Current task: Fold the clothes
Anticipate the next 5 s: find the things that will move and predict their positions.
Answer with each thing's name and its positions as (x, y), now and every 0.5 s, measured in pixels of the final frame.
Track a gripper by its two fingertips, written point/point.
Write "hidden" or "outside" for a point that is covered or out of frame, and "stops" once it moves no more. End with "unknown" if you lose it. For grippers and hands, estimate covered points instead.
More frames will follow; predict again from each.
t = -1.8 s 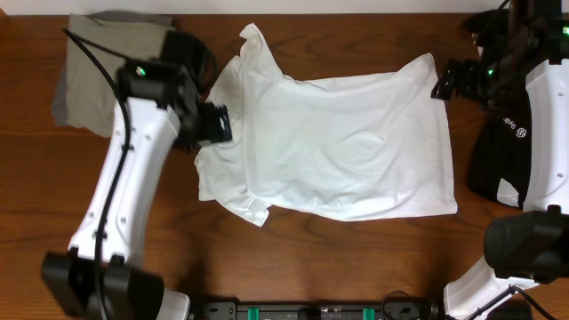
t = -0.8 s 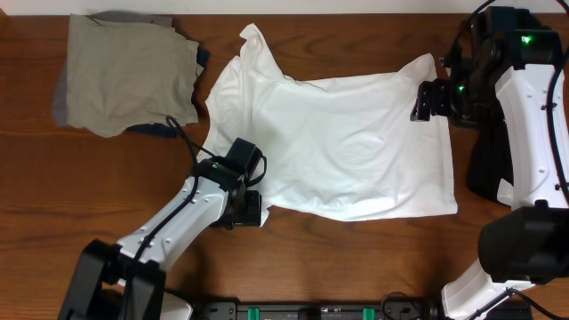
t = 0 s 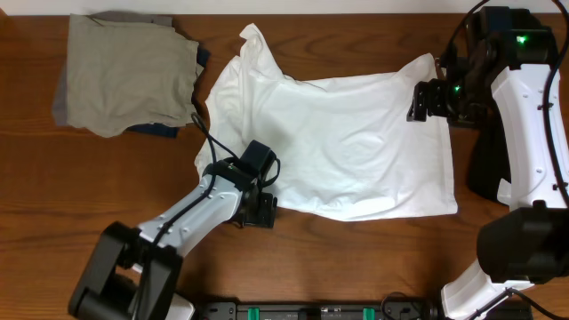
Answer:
white t-shirt: (325, 142) (325, 142) (325, 144) (325, 144) (325, 144) (325, 144) (325, 144) (332, 145) (337, 138) (336, 129) (334, 126)
robot's left gripper: (242, 216)/(270, 220) (252, 223)/(253, 223) (244, 216)/(245, 216) (239, 212)/(240, 212) (242, 200)/(243, 200) (241, 200)/(243, 200) (242, 199)/(243, 199) (228, 211)/(229, 211) (223, 192)/(224, 192) (231, 143)/(232, 143) (240, 131)/(241, 131)
robot's right gripper: (409, 117)/(447, 124) (409, 123)/(448, 130) (413, 156)/(452, 166) (424, 202)/(465, 219) (443, 198)/(469, 215) (440, 200)/(461, 213) (436, 204)/(450, 212) (446, 218)/(446, 218) (467, 192)/(468, 192) (478, 169)/(478, 169) (473, 147)/(473, 147)

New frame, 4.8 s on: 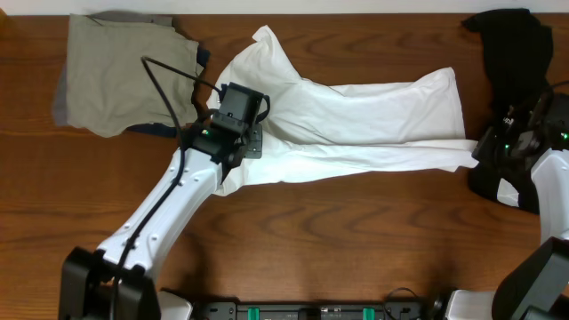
robot's left gripper: (240, 135)/(241, 135) (226, 143)/(227, 143) (199, 177)/(200, 177) (199, 158)/(201, 158) (223, 129)/(224, 129) (235, 113)/(236, 113) (241, 103)/(242, 103) (214, 102)/(255, 105) (238, 51)/(278, 56) (255, 52)/(291, 57) (255, 50)/(285, 53)
robot's right gripper: (481, 152)/(481, 152) (465, 168)/(465, 168) (483, 192)/(483, 192) (493, 189)/(493, 189) (488, 163)/(488, 163) (468, 140)/(468, 140) (464, 134)/(464, 134) (455, 117)/(487, 133) (445, 86)/(481, 97) (447, 89)/(483, 98) (449, 89)/(485, 98)

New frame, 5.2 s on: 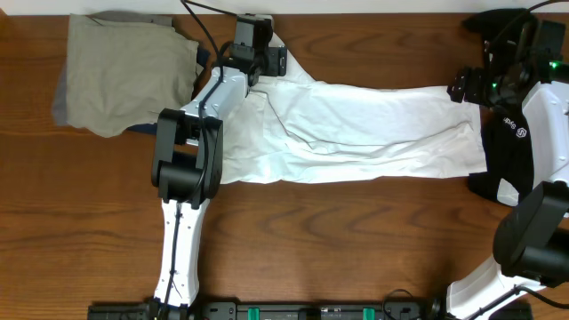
robot's left gripper: (254, 52)/(283, 54) (261, 52)/(276, 54) (263, 57)/(275, 58) (267, 54)/(272, 54) (269, 54)/(270, 54) (260, 41)/(261, 41) (250, 54)/(251, 55) (248, 48)/(249, 49) (253, 59)/(263, 60) (253, 62)/(263, 63) (246, 81)/(255, 82)
robot's right gripper: (449, 88)/(485, 97) (450, 88)/(484, 97) (450, 88)/(484, 97) (450, 88)/(484, 97) (450, 88)/(484, 96) (449, 90)/(484, 99) (446, 83)/(480, 91) (444, 78)/(477, 86) (445, 83)/(474, 91) (459, 88)/(459, 88) (470, 91)/(470, 91)

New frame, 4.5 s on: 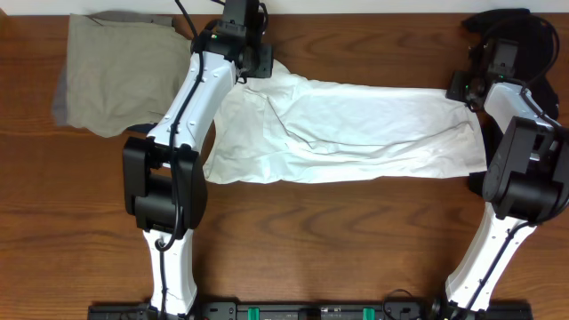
white t-shirt: (334, 131) (329, 133) (324, 135) (322, 136) (322, 136) (322, 136) (322, 136) (322, 136) (322, 136) (326, 143) (331, 149)
robot's left gripper: (253, 62)/(263, 63) (246, 81)/(255, 82) (235, 89)/(245, 90) (248, 66)/(262, 68) (257, 80)/(274, 84) (265, 88)/(282, 102) (268, 91)/(282, 105) (274, 93)/(278, 97) (270, 89)/(271, 90) (260, 104)/(261, 105) (247, 147)/(247, 147)
robot's right gripper: (459, 88)/(459, 88) (470, 91)/(470, 91) (463, 128)/(463, 128) (447, 134)/(481, 145) (447, 131)/(481, 143) stops

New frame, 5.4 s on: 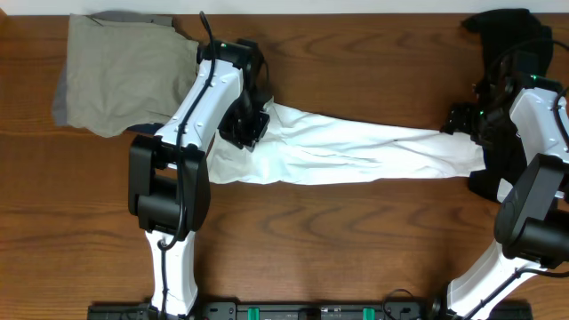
white t-shirt: (331, 149) (331, 149) (331, 149) (332, 145) (338, 134) (338, 134) (340, 133) (337, 134) (319, 138) (302, 140) (301, 140)
robot's left gripper: (244, 147)/(253, 150) (244, 145)/(255, 148) (244, 144)/(255, 148) (245, 143)/(256, 147) (245, 142)/(256, 146) (245, 141)/(256, 145) (243, 137)/(261, 143) (229, 131)/(247, 136) (220, 129)/(238, 133) stops
robot's right gripper: (442, 131)/(475, 142) (448, 140)/(474, 148) (449, 142)/(464, 146) (459, 125)/(459, 125) (455, 90)/(480, 96) (450, 95)/(483, 99) (454, 104)/(477, 107) (459, 112)/(459, 112) (400, 101)/(400, 101) (321, 113)/(345, 107) (327, 121)/(356, 114)

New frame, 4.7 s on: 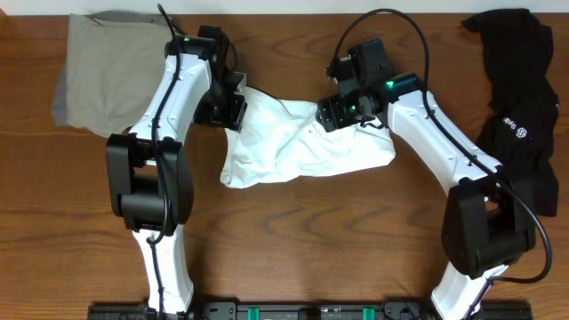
white t-shirt: (301, 140) (301, 140) (301, 140) (298, 141) (295, 142) (295, 142) (295, 142) (296, 143) (292, 145) stops
robot's left gripper: (219, 126)/(240, 130) (219, 125)/(240, 130) (219, 125)/(241, 130) (219, 124)/(241, 128) (215, 123)/(236, 127) (213, 129)/(237, 130) (218, 145)/(245, 151) (237, 145)/(254, 149) (249, 157)/(250, 157) (234, 145)/(235, 145) (241, 144)/(242, 144)
robot's right gripper: (318, 118)/(347, 110) (332, 120)/(363, 113) (337, 130)/(337, 130) (292, 157)/(303, 152) (292, 152)/(318, 141) (339, 127)/(371, 119) (348, 124)/(381, 118) (349, 125)/(382, 118) (364, 119)/(366, 119) (352, 127)/(352, 127) (339, 143)/(339, 143)

